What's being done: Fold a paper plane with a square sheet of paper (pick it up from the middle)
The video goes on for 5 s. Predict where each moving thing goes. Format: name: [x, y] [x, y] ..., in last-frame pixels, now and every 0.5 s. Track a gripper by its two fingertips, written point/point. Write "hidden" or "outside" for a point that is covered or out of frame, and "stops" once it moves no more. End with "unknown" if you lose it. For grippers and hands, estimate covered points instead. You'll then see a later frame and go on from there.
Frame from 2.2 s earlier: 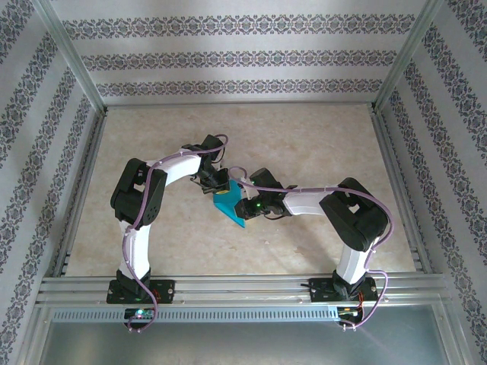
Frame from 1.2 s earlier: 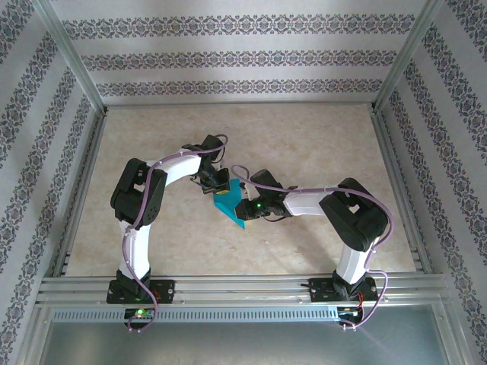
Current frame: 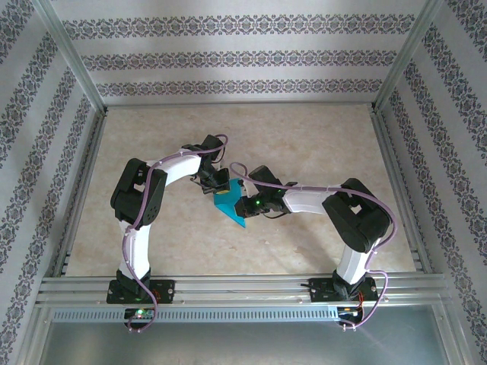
robot's left gripper: [226, 192]/[227, 192] [226, 192]/[227, 192] [226, 192]/[227, 192] [220, 188]/[223, 187] [228, 202]/[230, 201] [229, 205]/[230, 204] [227, 209]/[228, 208] stops
robot's right gripper: [237, 211]/[237, 211] [238, 212]/[239, 212] [238, 212]/[239, 212] [238, 212]/[239, 212] [237, 212]/[238, 212] [237, 212]/[238, 212] [237, 211]/[238, 211] [236, 212]/[238, 211] [240, 198]/[246, 198] [235, 215]/[236, 215] [237, 220]/[237, 220]

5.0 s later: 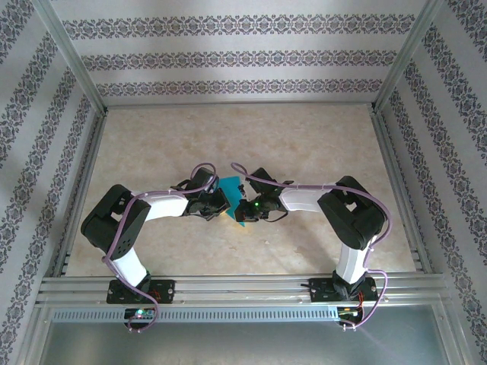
robot's left gripper: [228, 208]/[228, 208] [228, 208]/[228, 208] [228, 208]/[228, 208] [228, 208]/[228, 208] [229, 209]/[230, 208] [232, 212]/[232, 212] [222, 209]/[223, 208] [201, 200]/[202, 200] [222, 199]/[223, 199] [223, 207]/[223, 207] [222, 206]/[222, 206]
robot's right gripper: [237, 220]/[237, 220] [236, 221]/[237, 221] [245, 231]/[246, 231] [237, 216]/[237, 216] stops

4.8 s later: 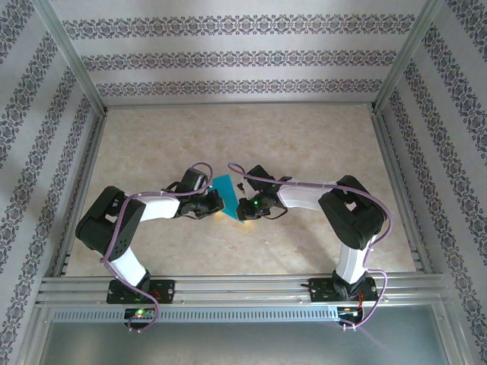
blue folded paper: [224, 196] [224, 195] [225, 195] [227, 193] [227, 193] [227, 193] [227, 193] [227, 192] [228, 191] [229, 189] [232, 184]
robot's left gripper: [223, 207]/[223, 207] [222, 206]/[222, 206] [222, 206]/[222, 206] [224, 197]/[227, 196] [204, 201]/[214, 194] [212, 206]/[220, 197] [217, 201]/[224, 193] [220, 200]/[225, 195] [222, 198]/[225, 195] [224, 194]/[225, 194] [228, 186]/[228, 186]
robot's right gripper: [240, 217]/[241, 217] [232, 216]/[232, 215] [239, 221]/[240, 221] [246, 212]/[250, 212] [233, 197]/[241, 196] [227, 199]/[234, 198] [229, 199]/[235, 199] [231, 199]/[235, 199] [235, 204]/[239, 205] [236, 201]/[241, 201] [253, 188]/[263, 187]

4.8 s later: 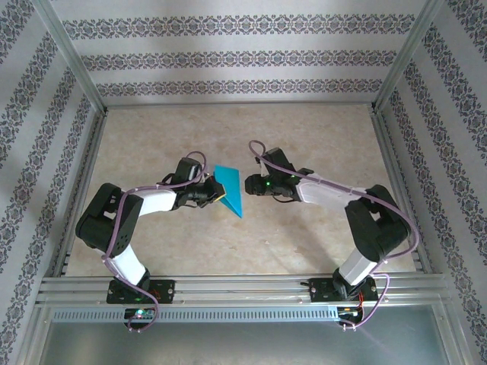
robot's left gripper: [225, 193]/[225, 193] [232, 186]/[232, 186] [227, 192]/[228, 191] [228, 189]/[228, 189] [228, 189]/[228, 189] [225, 189]/[227, 187] [222, 190]/[228, 184] [225, 190]/[228, 187] stops
robot's right gripper: [247, 187]/[256, 187] [248, 193]/[258, 189] [237, 199]/[245, 195] [235, 200]/[243, 195] [236, 200]/[241, 196] [239, 201]/[242, 199] [239, 202]/[243, 200] [238, 204]/[242, 201] [239, 204]/[245, 200] stops

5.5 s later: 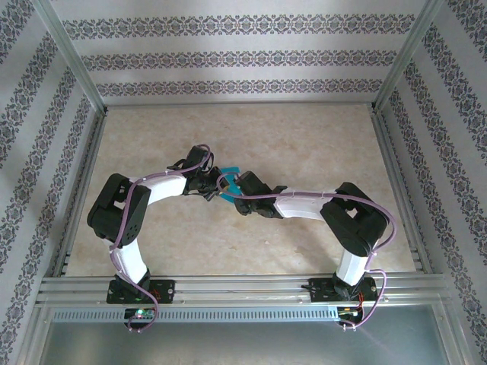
robot's left gripper: [227, 187]/[227, 187] [226, 188]/[228, 186] [215, 180]/[221, 172] [220, 191]/[222, 189] [227, 194]/[228, 193] [229, 195]/[232, 192] [229, 195]/[233, 191] [228, 196]/[231, 193] [228, 196]/[231, 193] [227, 196]/[230, 193] [224, 192]/[227, 189]

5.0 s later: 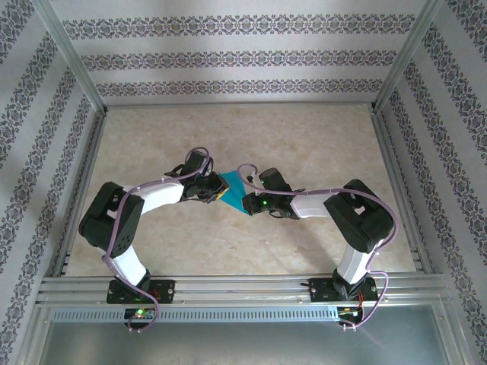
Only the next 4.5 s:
robot's left gripper: [224, 192]/[227, 189] [228, 193]/[231, 190] [232, 195]/[235, 192] [232, 197]/[237, 194] [231, 196]/[236, 193] [240, 184]/[242, 183] [237, 187]/[238, 186] [239, 189]/[240, 188] stops

